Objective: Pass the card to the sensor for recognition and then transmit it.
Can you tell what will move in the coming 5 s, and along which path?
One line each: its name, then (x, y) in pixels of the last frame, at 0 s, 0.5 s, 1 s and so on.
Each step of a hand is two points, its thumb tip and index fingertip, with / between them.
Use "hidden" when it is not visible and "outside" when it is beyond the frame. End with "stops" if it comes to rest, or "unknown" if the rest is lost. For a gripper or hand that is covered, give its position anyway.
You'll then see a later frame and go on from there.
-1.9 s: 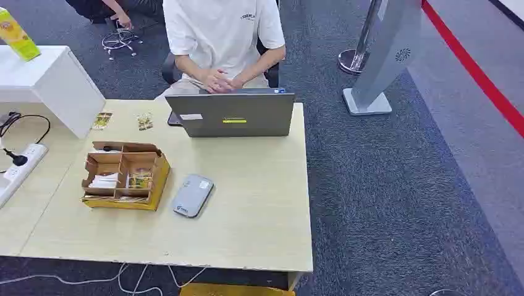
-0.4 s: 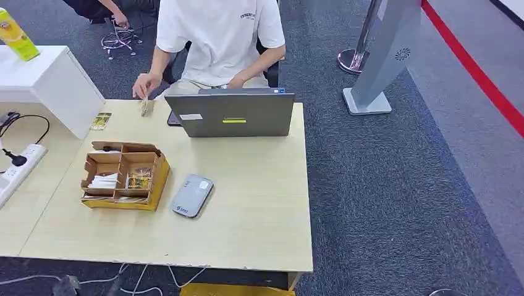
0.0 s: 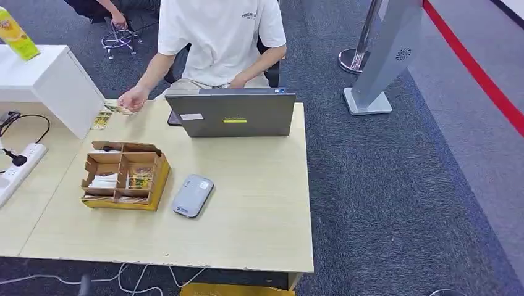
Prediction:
yellow printed card: (117, 108) (120, 106) (120, 113) (119, 114) (118, 114) (116, 115) (85, 104) (71, 73) (74, 73) (112, 100) hidden
robot hand: outside outside outside outside outside (59, 159)/(15, 155) (56, 131)/(21, 70) (69, 77)/(65, 69) (74, 76)/(70, 68) (114, 102)/(111, 93) (190, 161)/(191, 153)
human hand on the left: (120, 103)/(124, 110) (120, 107)/(117, 113) (119, 109)/(125, 114) (119, 109)/(125, 115) (120, 110)/(124, 116) (120, 110)/(124, 116) (82, 97)/(88, 103) (65, 67)/(70, 75) (125, 84)/(127, 93) (161, 96)/(162, 104) (165, 96)/(165, 106)

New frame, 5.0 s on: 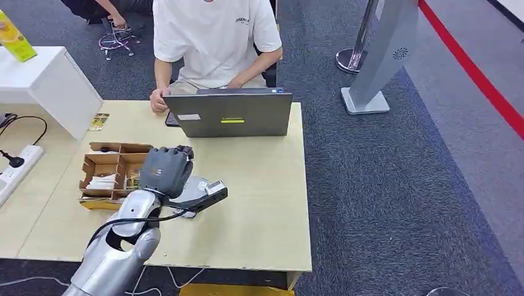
robot hand: (190, 161)/(191, 153) (185, 194)/(186, 185) (184, 206)/(185, 197) (171, 193)/(170, 184) (171, 187)/(169, 177) (178, 185)/(177, 177) (181, 189)/(180, 180) (181, 187)/(180, 178) (181, 185)/(180, 176) (100, 97)/(97, 88) (66, 64)/(58, 44)
human hand on the left: (165, 96)/(165, 106) (165, 96)/(165, 106) (165, 96)/(165, 106) (165, 96)/(165, 106) (165, 96)/(165, 106) (165, 96)/(165, 106) (165, 96)/(165, 106) (165, 96)/(165, 106) (165, 96)/(165, 106) (148, 95)/(150, 105) (77, 88)/(87, 102)

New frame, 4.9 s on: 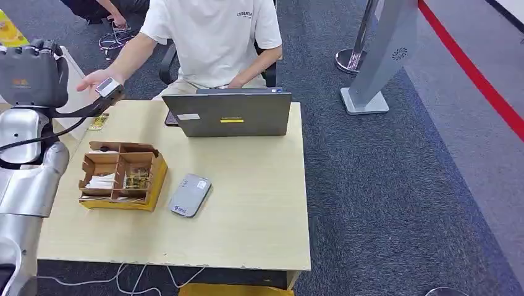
yellow printed card: (56, 58) hidden (38, 162) (73, 146) (117, 127) (125, 123) stops
robot hand: (62, 60)/(58, 49) (79, 83)/(58, 25) (116, 106)/(98, 51) (133, 154)/(126, 101) (145, 208)/(151, 158) (139, 219)/(145, 170) (124, 222)/(126, 173) (109, 227)/(108, 178) (106, 227)/(102, 179) (116, 214)/(109, 169) (124, 208)/(114, 163)
human hand on the left: (78, 89)/(88, 101) (75, 83)/(83, 102) (97, 120)/(89, 129) (121, 117)/(110, 126) (144, 105)/(134, 115) (160, 97)/(156, 107) (165, 95)/(165, 105) stops

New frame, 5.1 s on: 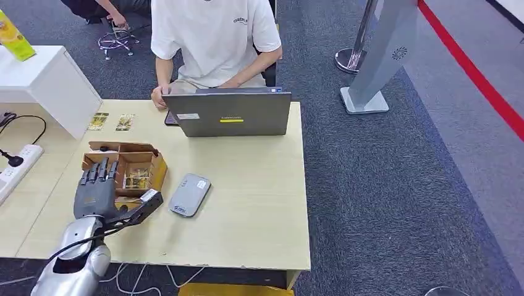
yellow printed card: hidden (131, 199) (132, 196) (131, 194) (132, 178) (117, 123) (92, 78) (88, 81) (123, 99) (142, 114) (148, 114)
robot hand: (125, 208)/(115, 163) (127, 205)/(121, 171) (126, 199)/(123, 180) (124, 196)/(123, 184) (122, 181)/(123, 168) (97, 119)/(106, 111) (82, 77)/(82, 64) (88, 80)/(73, 42) (65, 105)/(36, 52) outside outside
human hand on the left: (165, 95)/(165, 105) (165, 95)/(165, 105) (165, 95)/(165, 105) (165, 95)/(165, 105) (165, 95)/(165, 105) (135, 101)/(142, 106) (93, 90)/(102, 104) (90, 87)/(97, 101) (120, 104)/(123, 113) (136, 117)/(134, 123) (169, 96)/(166, 107)

